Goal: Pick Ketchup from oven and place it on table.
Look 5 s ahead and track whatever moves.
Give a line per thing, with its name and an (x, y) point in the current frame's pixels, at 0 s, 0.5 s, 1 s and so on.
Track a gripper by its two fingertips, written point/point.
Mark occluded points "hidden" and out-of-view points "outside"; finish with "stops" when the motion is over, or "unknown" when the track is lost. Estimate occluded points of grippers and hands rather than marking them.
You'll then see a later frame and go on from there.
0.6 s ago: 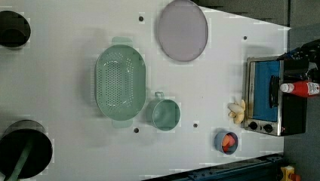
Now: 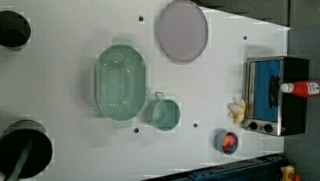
red ketchup bottle: (303, 89) (303, 89) (303, 89) (303, 89) (302, 89) (301, 89) (302, 88) (306, 86) (305, 81) (294, 67) (273, 74)
black robot gripper: outside outside (310, 92)/(315, 110) (311, 90)/(313, 108) (308, 87)/(306, 104) (307, 85)/(307, 99) (307, 83)/(307, 96) (310, 78)/(310, 93) (313, 73)/(314, 88) (302, 58)/(304, 74) (266, 70)/(271, 84)

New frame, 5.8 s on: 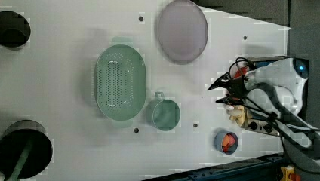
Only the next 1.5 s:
black robot gripper: (207, 90)/(215, 102) (204, 86)/(214, 101) (231, 71)/(242, 91) (262, 57)/(272, 82)

